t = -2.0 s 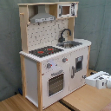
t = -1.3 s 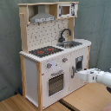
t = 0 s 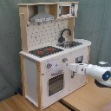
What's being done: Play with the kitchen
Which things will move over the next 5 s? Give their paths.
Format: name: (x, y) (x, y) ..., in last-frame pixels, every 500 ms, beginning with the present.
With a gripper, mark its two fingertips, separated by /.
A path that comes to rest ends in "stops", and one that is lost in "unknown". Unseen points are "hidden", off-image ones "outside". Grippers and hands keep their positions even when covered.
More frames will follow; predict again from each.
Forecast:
gripper: (67, 64)/(74, 64) (64, 64)/(70, 65) (62, 63)/(68, 66) (60, 64)/(66, 68) (58, 65)/(63, 69) (56, 65)/(61, 71) (54, 64)/(58, 70) (50, 65)/(54, 72) (47, 63)/(51, 69) (48, 64)/(50, 67) (49, 65)/(49, 65)

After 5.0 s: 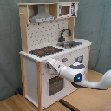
gripper: (49, 65)/(49, 65) (49, 65)/(49, 65) (49, 65)/(49, 65) (49, 65)/(49, 65) (49, 65)/(49, 65) (49, 65)/(49, 65) (49, 65)/(49, 65) (47, 66)/(51, 64) (45, 67)/(53, 63) (45, 67)/(53, 64) (47, 69)/(54, 67)

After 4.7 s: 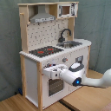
gripper: (45, 67)/(53, 65) (48, 69)/(55, 68) (50, 70)/(58, 70) (55, 72)/(62, 71) (60, 72)/(67, 72) (63, 70)/(71, 71) (66, 69)/(73, 71) (68, 68)/(75, 71) (71, 66)/(77, 71) (74, 64)/(78, 70) (76, 62)/(79, 69)

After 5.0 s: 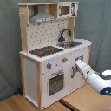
gripper: (76, 62)/(79, 69) (76, 59)/(79, 66) (76, 54)/(80, 61) (77, 49)/(80, 56) (78, 43)/(82, 49) (80, 34)/(83, 42) (82, 30)/(82, 39) (81, 28)/(80, 37) (79, 26)/(77, 36) (78, 26)/(75, 35) (76, 26)/(74, 35)

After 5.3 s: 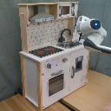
gripper: (75, 26)/(73, 36) (74, 27)/(72, 36) (73, 27)/(71, 36) (71, 28)/(70, 36) (70, 29)/(69, 36) (69, 29)/(69, 36) (69, 30)/(69, 36) (69, 30)/(70, 36) (69, 31)/(70, 36) (69, 31)/(71, 37) (69, 33)/(71, 38)

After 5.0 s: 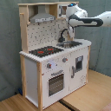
small metal pot: (68, 46) (68, 46) (68, 46) (68, 46) (68, 46) (68, 46) (68, 46) (64, 42) (60, 38) (55, 39) (50, 40)
gripper: (69, 33)/(71, 38) (68, 36)/(70, 40) (67, 38)/(69, 42) (65, 40)/(66, 44) (62, 42)/(63, 46) (66, 46)/(67, 49) (67, 49)/(67, 49) (67, 42)/(67, 42) (63, 39)/(63, 39) (58, 40)/(58, 40) (53, 43)/(53, 43)

